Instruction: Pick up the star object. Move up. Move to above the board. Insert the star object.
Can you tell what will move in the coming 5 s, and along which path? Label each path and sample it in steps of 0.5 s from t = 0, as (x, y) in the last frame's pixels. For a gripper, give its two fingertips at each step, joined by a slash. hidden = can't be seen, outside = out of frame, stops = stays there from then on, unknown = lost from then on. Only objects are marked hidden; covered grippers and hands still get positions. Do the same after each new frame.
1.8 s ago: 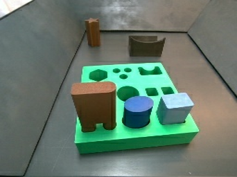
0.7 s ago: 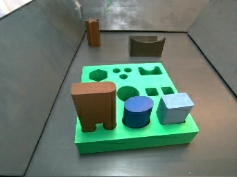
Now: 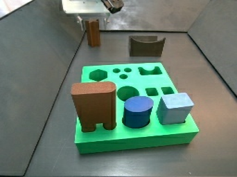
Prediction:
brown star peg: (93, 33) (92, 33) (93, 32) (92, 27) (91, 21) hidden hidden hidden hidden hidden hidden
gripper: (105, 29)/(85, 29) (97, 32)/(88, 32) (98, 31)/(89, 31) (98, 30)/(89, 30) (97, 21)/(87, 22) (98, 11)/(88, 11) outside outside outside outside outside

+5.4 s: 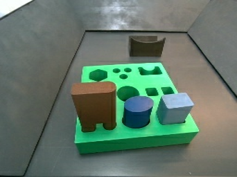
brown star peg: hidden hidden (97, 26) (94, 42) (96, 57) (98, 70) (95, 76) (92, 77) stops
gripper: outside outside (109, 27)/(88, 28) (107, 40)/(86, 41) (107, 57)/(89, 55) (108, 70)/(93, 65) (105, 79)/(92, 73) (102, 81)/(91, 74) (102, 80)/(92, 72) (102, 80)/(92, 72) (109, 82)/(100, 73)

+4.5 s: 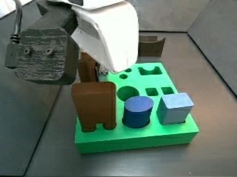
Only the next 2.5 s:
brown star peg: (90, 77) (91, 77) (92, 77) (93, 77) (89, 79) (88, 85)
brown two-legged block: (95, 106) (95, 106) (95, 106) (95, 106) (93, 103) (91, 104)
gripper: (102, 80)/(92, 72) (109, 82)/(100, 73) (107, 81)/(99, 72) (105, 79)/(96, 70) (101, 79)/(93, 70) (99, 87)/(91, 78)

